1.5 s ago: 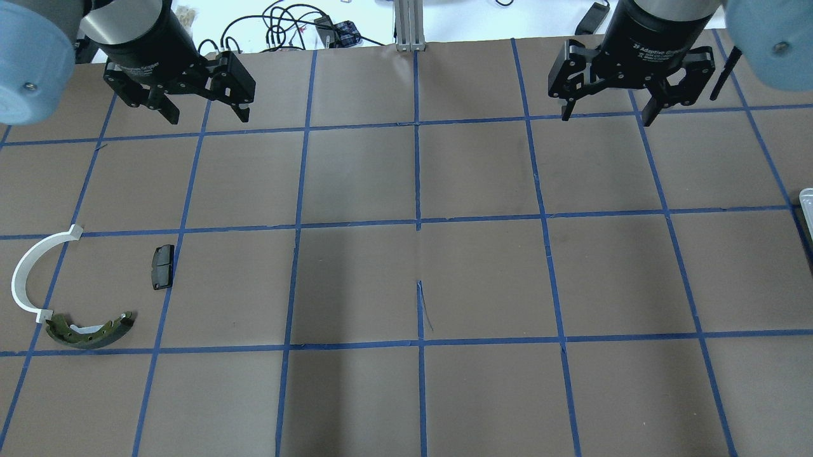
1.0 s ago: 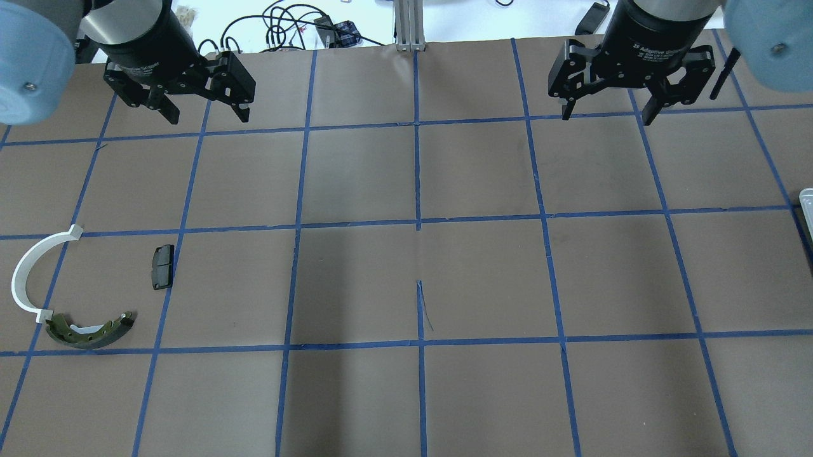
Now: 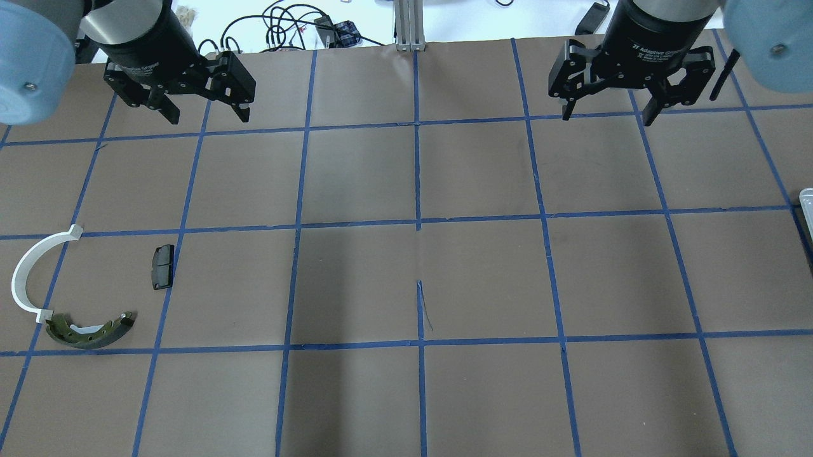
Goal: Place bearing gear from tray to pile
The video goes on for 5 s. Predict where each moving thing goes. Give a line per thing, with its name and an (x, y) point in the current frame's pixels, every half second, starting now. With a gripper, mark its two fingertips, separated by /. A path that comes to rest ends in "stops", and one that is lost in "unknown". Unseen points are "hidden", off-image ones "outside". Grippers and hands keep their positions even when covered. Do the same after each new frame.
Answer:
robot's right gripper: (568, 115)/(643, 120) (569, 115)/(643, 120) (569, 115)/(643, 120) (569, 115)/(643, 120) (581, 115)/(655, 114) (722, 102)/(797, 82) outside outside outside outside outside

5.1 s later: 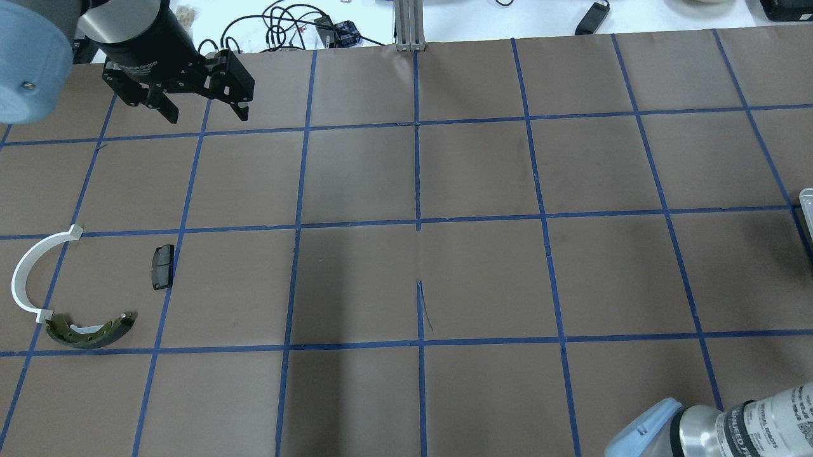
small black bearing gear: hidden hidden hidden hidden hidden hidden hidden (752, 191) (575, 183) (448, 201) (401, 213)
robot's right gripper: outside outside outside outside outside outside outside (742, 183)/(747, 169) (580, 183)/(592, 175) (443, 199)/(458, 197) (397, 216)/(411, 217)

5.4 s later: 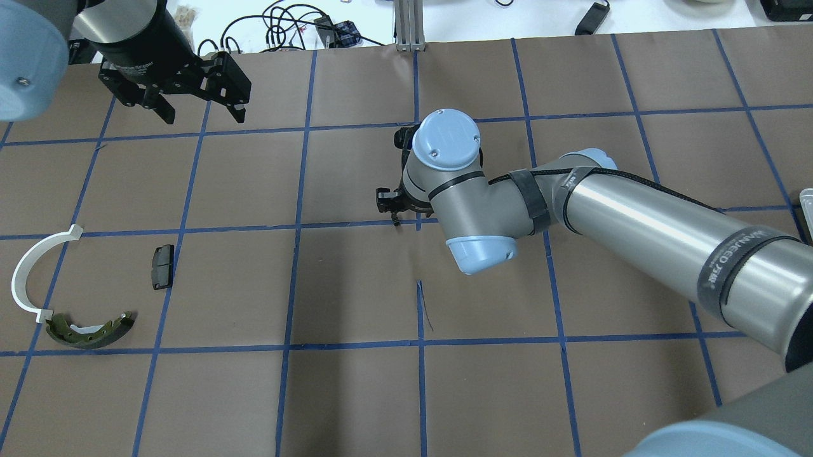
small black bearing gear: (396, 220) (396, 220) (396, 220) (396, 220) (396, 220) (396, 220) (396, 220) (345, 214) (259, 218) (147, 232) (116, 249)
robot's left gripper: (176, 119)/(240, 118) (205, 128)/(265, 128) (288, 151)/(343, 144) (352, 191)/(397, 179) (371, 221)/(411, 209) (384, 220)/(411, 212) (393, 216)/(400, 215) (360, 211)/(366, 210) (263, 210)/(270, 211) (150, 226)/(156, 227) (101, 245)/(107, 247)
robot's right gripper: (399, 212)/(428, 212) (468, 183)/(516, 178) (654, 170)/(708, 156) outside outside outside outside outside outside outside outside

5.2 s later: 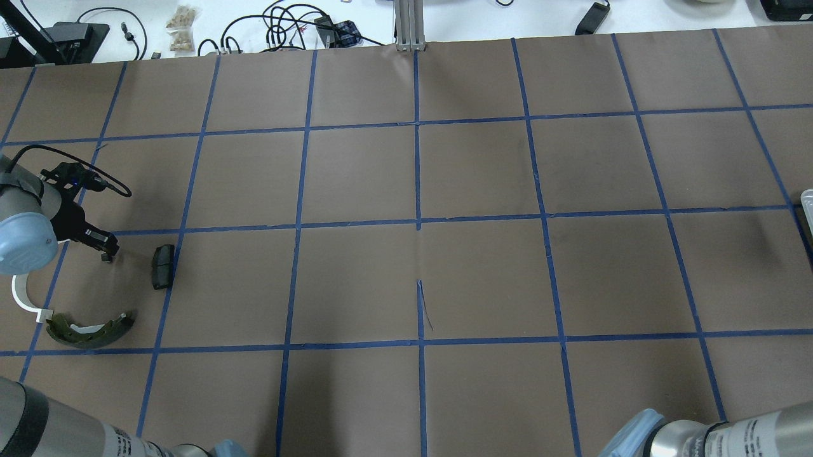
small black bearing gear: hidden hidden (579, 211) (472, 227) (405, 243) (395, 248) stops
robot's left gripper: (104, 247)/(112, 250) (104, 227)/(138, 237) (141, 211)/(177, 220) (186, 204)/(224, 212) (197, 202)/(240, 209) (188, 186)/(232, 193) (221, 196)/(267, 198) (305, 227)/(352, 220) (354, 250)/(399, 244) (367, 245)/(411, 239) (371, 244)/(411, 239)
robot's right gripper: outside (754, 212)/(768, 209) (567, 209)/(581, 209) (455, 227)/(468, 229) (403, 241)/(414, 245) (390, 229)/(421, 239) (453, 173)/(507, 177) (578, 98)/(647, 92) (592, 61)/(667, 58) (535, 87)/(603, 88) (553, 99)/(621, 96)

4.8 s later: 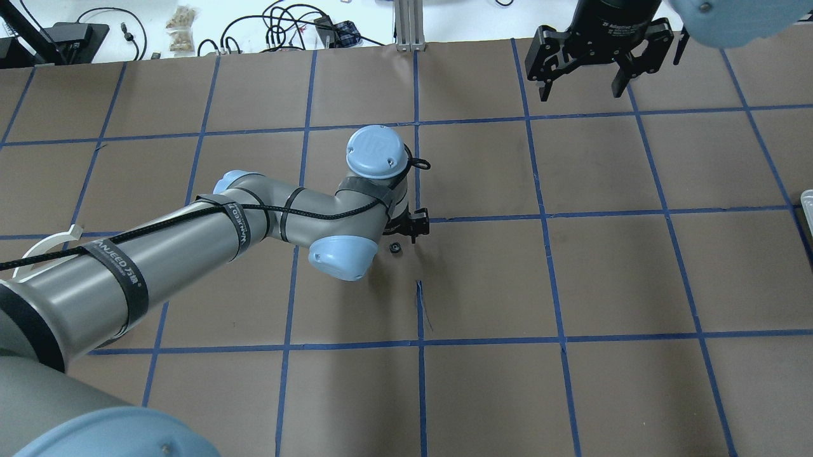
small black bearing gear: (395, 248) (395, 248) (395, 247) (394, 241) (358, 221) (272, 201) (167, 217) (126, 240) (130, 252) stops
robot's left gripper: (369, 243)/(411, 238) (373, 247)/(409, 243) (379, 248)/(407, 245) (388, 242)/(399, 240) (358, 218)/(369, 217) (267, 199)/(279, 199) (162, 213)/(174, 215) (114, 239)/(125, 240) (118, 250)/(133, 252) (97, 231)/(139, 236) (128, 199)/(177, 201)

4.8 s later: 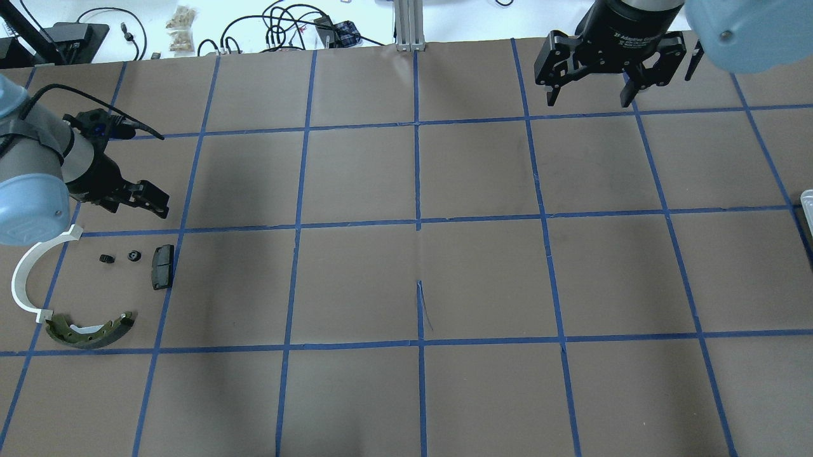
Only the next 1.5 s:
robot's left gripper: (118, 209)/(164, 214) (154, 174)/(211, 171) (182, 155)/(249, 150) (198, 146)/(265, 139)

